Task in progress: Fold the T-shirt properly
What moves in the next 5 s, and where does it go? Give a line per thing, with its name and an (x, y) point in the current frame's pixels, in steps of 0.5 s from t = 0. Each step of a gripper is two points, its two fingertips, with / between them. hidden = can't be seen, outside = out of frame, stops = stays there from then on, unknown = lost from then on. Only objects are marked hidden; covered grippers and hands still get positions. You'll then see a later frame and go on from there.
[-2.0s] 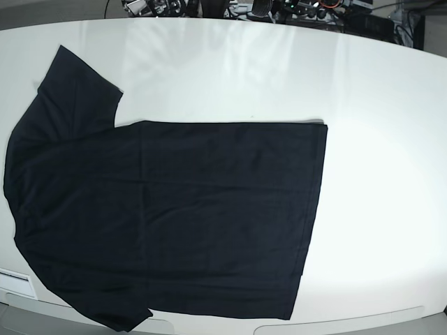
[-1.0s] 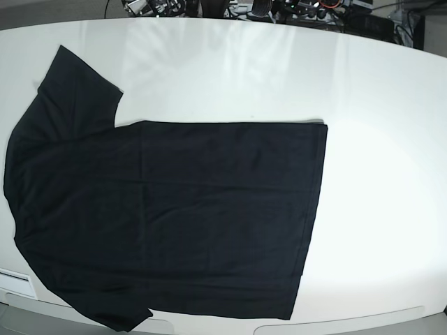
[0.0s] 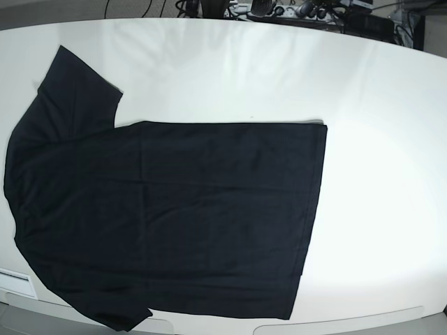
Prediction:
black T-shirt: (154, 205) (154, 205) (154, 205) (154, 205) (153, 206) (153, 207) (153, 209) (155, 209) (164, 200) (170, 169) (165, 154)
robot's left gripper: outside outside (342, 62)/(341, 62) (339, 121)/(335, 95) (304, 134)/(304, 110) (291, 134)/(291, 133) (291, 135)/(291, 134) (291, 135)/(291, 134) (317, 132)/(317, 130) (327, 89)/(327, 88) (329, 81)/(329, 80)
robot's right gripper: outside outside (131, 25)/(130, 26) (130, 84)/(129, 85) (128, 75)/(126, 76) (87, 93)/(61, 106) (78, 98)/(55, 109) (66, 110)/(65, 111) (63, 111)/(61, 112) (60, 60)/(59, 61) (47, 41)/(45, 42)

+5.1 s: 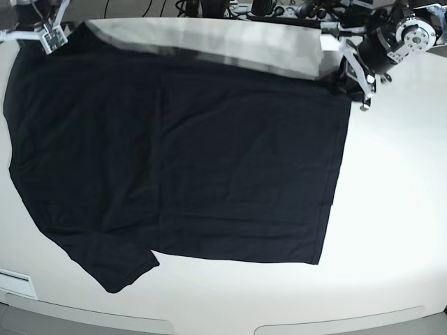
black T-shirt: (164, 151) (163, 161) (161, 171) (159, 180) (159, 180) (162, 164) (165, 143) (167, 128) (168, 112) (169, 105) (169, 105)
robot's left gripper: (328, 99)/(328, 98) (318, 145)/(317, 144) (316, 165)/(316, 164) (329, 199)/(318, 186) (297, 173)/(297, 173) (285, 150)/(284, 149) (302, 94)/(302, 93) (300, 73)/(300, 73) (305, 96)/(305, 95) (381, 221)/(380, 221) (375, 192)/(360, 194)
robot's right gripper: (47, 55)/(45, 56) (50, 140)/(48, 141) (45, 156)/(43, 157) (45, 170)/(22, 177) (50, 159)/(49, 159) (68, 118)/(67, 119) (66, 69)/(65, 70) (63, 55)/(62, 56) (45, 71)/(40, 74) (24, 108)/(13, 111) (23, 109)/(12, 112)

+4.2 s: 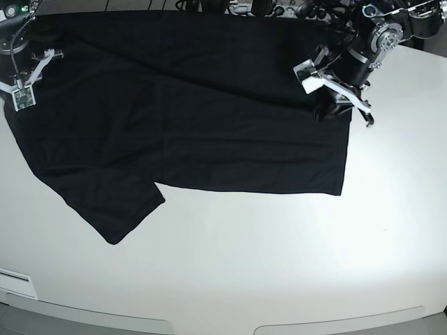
black T-shirt: (169, 105) (169, 105) (169, 105) (169, 105) (169, 105) (170, 107) (173, 110) (175, 113) (178, 104) (182, 87) (183, 76)
robot's left gripper: (318, 133)/(318, 133) (401, 222)/(397, 222) (356, 189)/(343, 190) (315, 176)/(314, 176) (315, 177)/(314, 177) (315, 177)/(314, 177) (314, 181)/(314, 181) (314, 205)/(314, 205) (317, 195)/(317, 195) (331, 148)/(331, 147) (344, 122)/(344, 122)
robot's right gripper: (30, 103)/(19, 107) (24, 108)/(13, 111) (22, 114)/(11, 118) (28, 128)/(11, 132) (35, 205)/(19, 203) (73, 206)/(64, 198) (95, 202)/(94, 202) (78, 232)/(77, 232) (70, 180)/(69, 181) (57, 134)/(55, 136) (59, 120)/(57, 121)

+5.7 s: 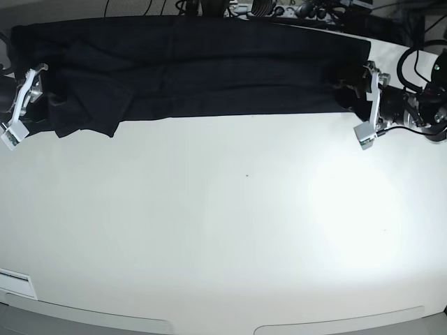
black T-shirt: (179, 71) (179, 71) (179, 71) (179, 87) (181, 122) (182, 124) (182, 124) (182, 124) (182, 124) (179, 127) (176, 130)
robot's left gripper: (337, 102)/(328, 81) (338, 117)/(338, 117) (307, 83)/(307, 83) (296, 97)/(296, 97) (309, 150)/(308, 150) (334, 169)/(324, 158) (384, 160)/(369, 159) (344, 154)/(333, 154) (336, 149)/(335, 149) (328, 163)/(327, 162) (306, 178)/(305, 176)
robot's right gripper: (67, 101)/(49, 117) (59, 119)/(59, 120) (70, 92)/(69, 93) (78, 105)/(77, 105) (65, 139)/(65, 139) (58, 160)/(57, 160) (57, 155)/(56, 155) (39, 162)/(38, 163) (50, 144)/(49, 145) (53, 129)/(52, 129) (53, 129)/(53, 129)

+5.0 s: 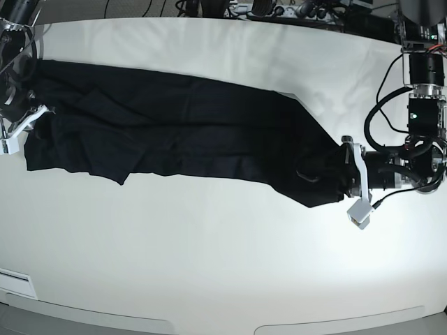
black T-shirt: (176, 130) (152, 126) (143, 124) (143, 124) (144, 124) (145, 124) (145, 124) (145, 125) (130, 123) (85, 135) (115, 142)
robot's left gripper: (306, 178)/(305, 176) (251, 146)/(250, 144) (217, 149)/(214, 144) (217, 157)/(209, 142) (216, 156)/(216, 156) (218, 138)/(217, 137) (227, 137)/(226, 137) (227, 137)/(226, 137) (239, 166)/(229, 157) (270, 159)/(256, 150) (268, 143)/(255, 134)
robot's right gripper: (53, 129)/(53, 129) (54, 129)/(53, 129) (55, 129)/(54, 129) (58, 130)/(53, 130) (58, 131)/(54, 131) (49, 161)/(30, 165) (40, 122)/(26, 119) (73, 126)/(64, 123) (54, 135)/(52, 135) (20, 163)/(18, 163) (85, 162)/(82, 164)

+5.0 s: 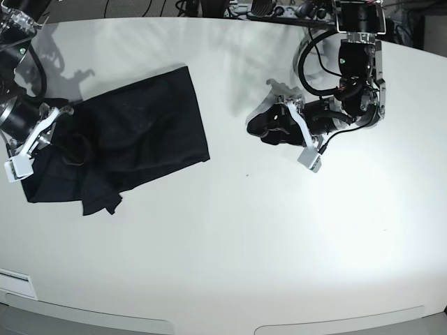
black T-shirt: (115, 142) (147, 131) (151, 129) (153, 126) (155, 127) (154, 126) (156, 132) (160, 142) (159, 143) stops
robot's left gripper: (268, 143)/(255, 134) (251, 136)/(239, 126) (269, 139)/(256, 129) (269, 140)/(257, 129) (266, 132)/(265, 132) (179, 100)/(179, 99) (167, 101)/(167, 101) (201, 177)/(201, 177) (191, 207)/(190, 206) (216, 211)/(216, 210) (262, 135)/(262, 134)
robot's right gripper: (85, 162)/(82, 164) (149, 138)/(138, 149) (201, 103)/(184, 131) (225, 116)/(210, 149) (187, 174)/(187, 175) (154, 197)/(153, 198) (122, 179)/(121, 180) (120, 122)/(119, 123) (118, 114)/(117, 115) (78, 125)/(77, 126) (56, 84)/(55, 84)

